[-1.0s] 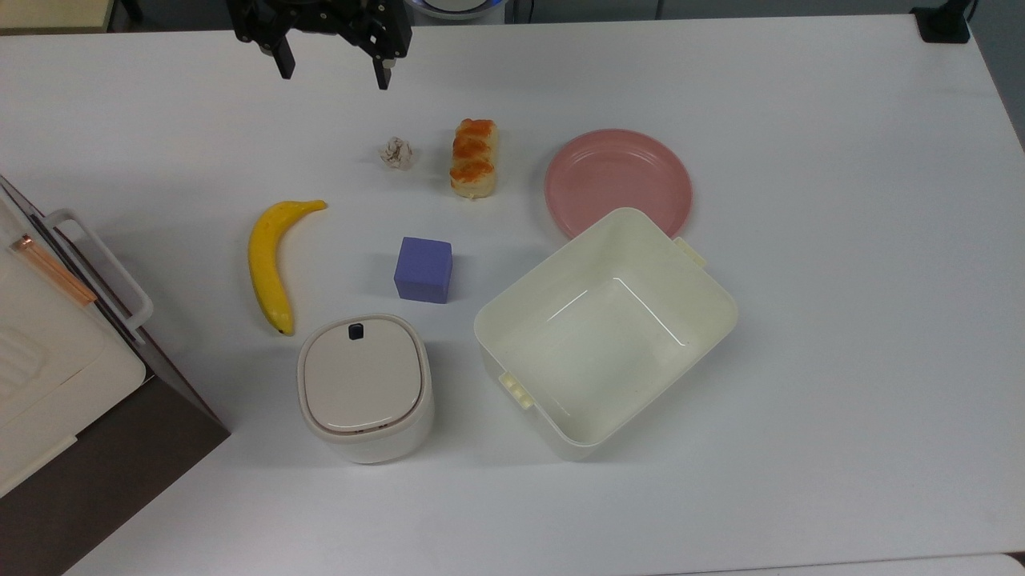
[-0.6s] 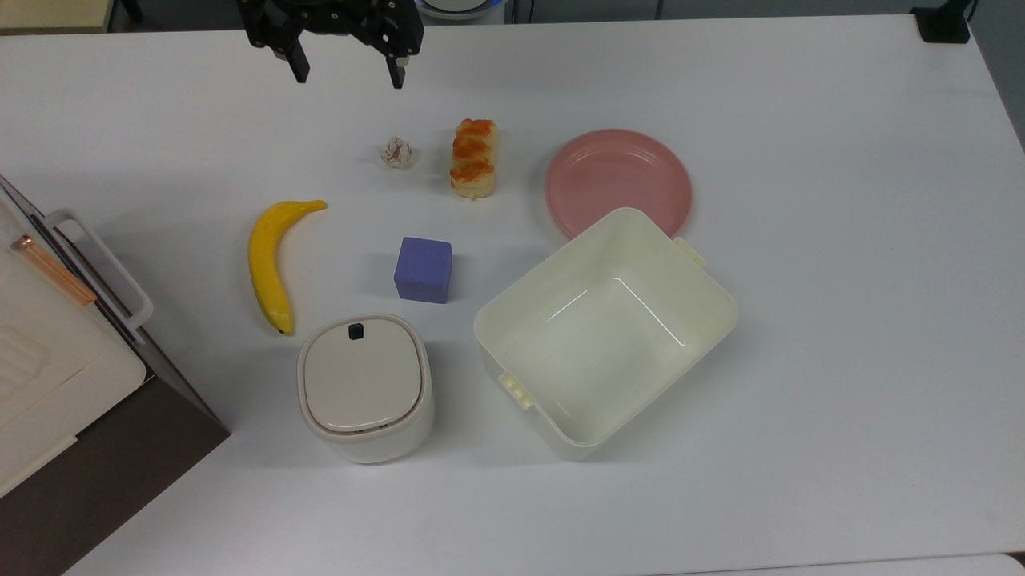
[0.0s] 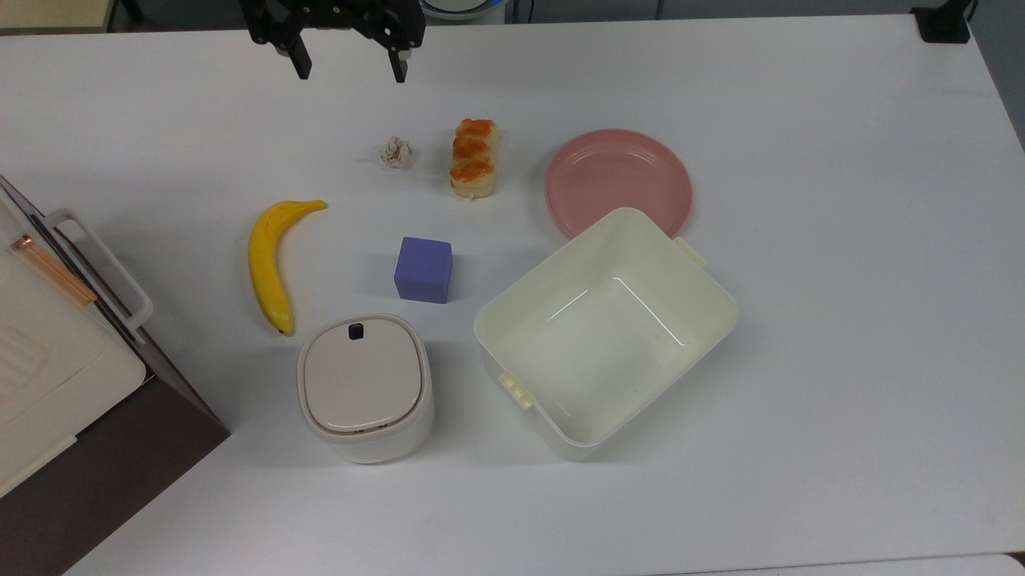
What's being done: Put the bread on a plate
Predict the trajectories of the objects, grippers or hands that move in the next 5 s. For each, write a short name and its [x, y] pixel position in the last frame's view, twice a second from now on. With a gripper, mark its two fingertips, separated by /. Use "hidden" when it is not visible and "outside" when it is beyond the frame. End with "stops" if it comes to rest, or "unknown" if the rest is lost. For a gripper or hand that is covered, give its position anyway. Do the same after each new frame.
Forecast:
golden bread roll: [474, 158] [474, 158] [474, 158] [474, 158] [474, 158] [474, 158] [474, 158] [474, 158] [471, 165] [495, 161] [577, 142]
gripper: [311, 74]/[399, 77] [321, 66]/[407, 67] [366, 70]/[447, 68] [384, 73]/[464, 70] [430, 114]/[503, 110] [443, 115]/[511, 109] [440, 132]/[503, 125] [441, 159]/[499, 154] [458, 171]/[480, 169] [479, 167]/[489, 166] [582, 140]/[591, 140]

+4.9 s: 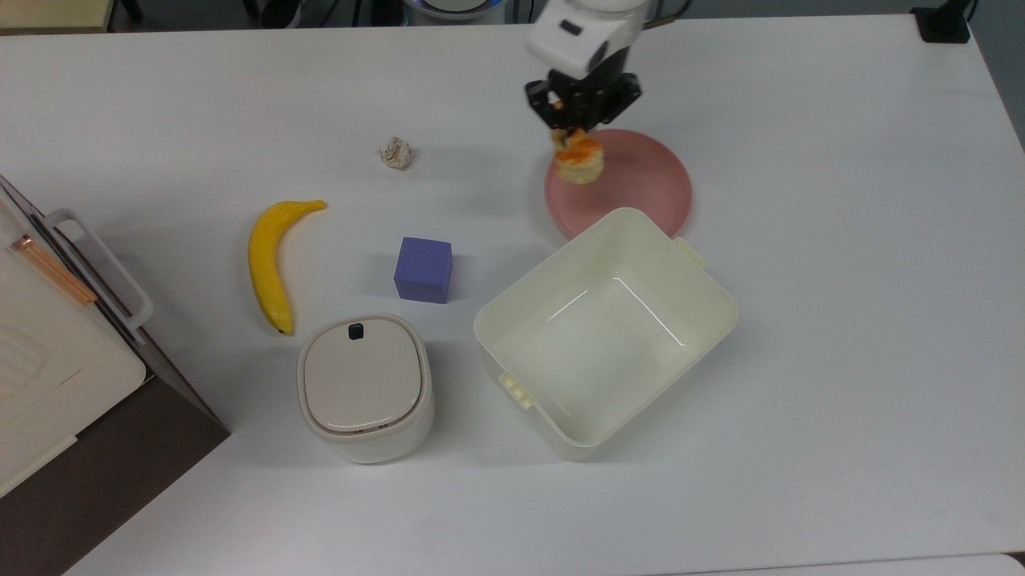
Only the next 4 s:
golden bread roll: [575, 141] [588, 152] [592, 160] [596, 167] stops
gripper: [570, 143]/[578, 142] [598, 150]/[606, 150] [584, 160]/[605, 158] [563, 148]/[625, 138] [483, 144]/[552, 135] [342, 112]/[424, 108] [255, 62]/[346, 70] [287, 43]/[373, 59] [309, 54]/[396, 68]

